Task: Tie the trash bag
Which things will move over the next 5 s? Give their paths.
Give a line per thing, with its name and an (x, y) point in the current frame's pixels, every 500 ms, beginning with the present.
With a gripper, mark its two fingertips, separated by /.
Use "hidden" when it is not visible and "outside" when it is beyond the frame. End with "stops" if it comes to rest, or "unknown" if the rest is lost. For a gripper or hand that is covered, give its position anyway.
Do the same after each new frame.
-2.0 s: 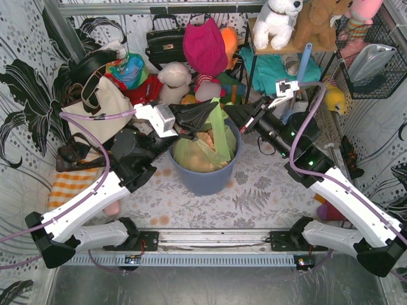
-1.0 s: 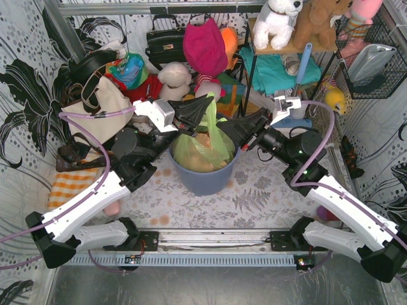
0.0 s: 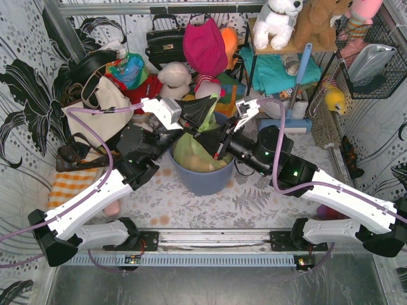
robot's left gripper: (215, 96)/(215, 96) (217, 100)/(217, 100) (218, 103)/(218, 103) (219, 106)/(219, 106) (218, 107)/(218, 107) (207, 98)/(217, 110) (169, 91)/(183, 96) (180, 114)/(190, 118) (192, 117)/(197, 122) (197, 124)/(197, 124) (199, 136)/(199, 136)
robot's right gripper: (194, 134)/(194, 134) (195, 131)/(195, 131) (193, 129)/(193, 129) (197, 119)/(197, 119) (202, 119)/(202, 119) (206, 114)/(206, 114) (205, 113)/(205, 113) (204, 116)/(204, 116) (202, 119)/(202, 119) (202, 119)/(202, 119) (201, 113)/(201, 113)

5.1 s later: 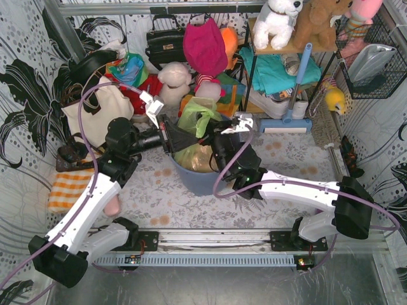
robot's left gripper: (200, 140)/(200, 140) (186, 123)/(192, 129) (177, 108)/(191, 115) (190, 118)/(190, 118) (199, 138)/(199, 138) (204, 146)/(205, 148) (190, 138)/(199, 147) (170, 132)/(182, 140) (171, 114)/(183, 117) (185, 117)/(195, 122) (194, 123)/(201, 128)
robot's right gripper: (200, 114)/(200, 114) (200, 113)/(200, 113) (199, 113)/(199, 113) (199, 114)/(199, 114) (199, 112)/(199, 112) (194, 110)/(194, 110) (180, 120)/(180, 120) (181, 122)/(181, 122) stops

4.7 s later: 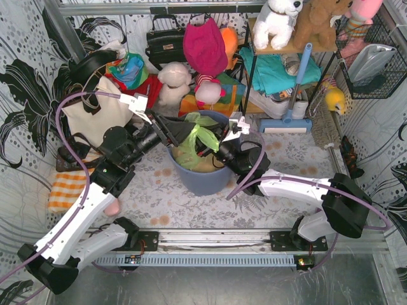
blue bin: (203, 153) (203, 153) (203, 153) (203, 153) (202, 152) (202, 151) (200, 150) stops
robot's left gripper: (190, 121)/(198, 126) (196, 125)/(202, 130) (197, 127)/(203, 133) (185, 124)/(196, 132) (172, 124)/(185, 128) (188, 138)/(196, 141) (192, 141)/(197, 146) (174, 132)/(183, 138) (166, 113)/(178, 115) (170, 116)/(183, 119) (173, 121)/(183, 124)
robot's right gripper: (181, 125)/(181, 125) (182, 123)/(182, 123) (181, 122)/(181, 122) (184, 119)/(184, 119) (185, 119)/(185, 119) (183, 115)/(183, 115) (179, 119)/(179, 119) (177, 120)/(177, 120) stops

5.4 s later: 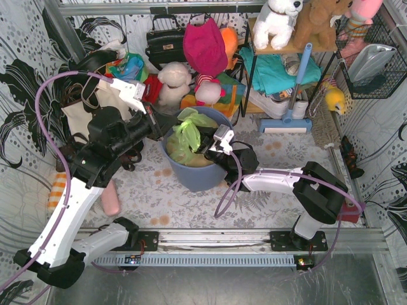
robot's left gripper: (178, 120)/(178, 120) (176, 118)/(176, 118) (174, 116)/(174, 116) (172, 114)/(177, 116) (166, 124)/(178, 127) (177, 133)/(188, 138) (158, 110)/(173, 113) (172, 108)/(179, 110) (172, 109)/(180, 111) (174, 112)/(178, 113) (176, 111)/(176, 111)

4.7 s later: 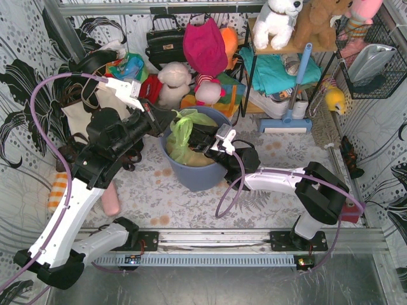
robot's left gripper: (176, 112)/(176, 112) (176, 109)/(176, 109) (177, 107)/(177, 107) (177, 105)/(177, 105) (177, 105)/(177, 105) (174, 91)/(174, 91) (174, 100)/(174, 100) (173, 97)/(173, 97) (177, 86)/(177, 86) (180, 92)/(180, 92) (178, 69)/(178, 69)
robot's right gripper: (175, 119)/(175, 119) (192, 129)/(198, 122) (199, 112)/(208, 106) (185, 135)/(191, 136) (189, 137)/(189, 137) (206, 144)/(206, 144) (211, 167)/(211, 167) (215, 167)/(215, 167) (206, 156)/(216, 154) (200, 163)/(207, 161) (199, 139)/(199, 139)

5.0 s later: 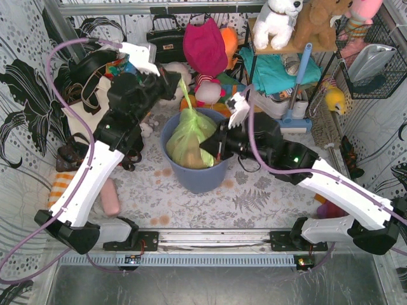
robot's left gripper: (178, 73)/(178, 73) (177, 93)/(177, 93) (172, 63)/(172, 63) (178, 100)/(178, 100) (179, 100)/(179, 100) (178, 99)/(178, 99) (178, 96)/(178, 96) (179, 91)/(179, 91) (181, 88)/(181, 88) (199, 83)/(199, 83) (201, 85)/(201, 85)
robot's right gripper: (200, 144)/(200, 144) (209, 158)/(209, 158) (200, 134)/(200, 134) (204, 151)/(211, 149) (196, 151)/(208, 148) (198, 151)/(202, 149) (202, 143)/(202, 143) (204, 148)/(204, 148) (197, 143)/(197, 143) (192, 114)/(192, 114) (194, 103)/(194, 103)

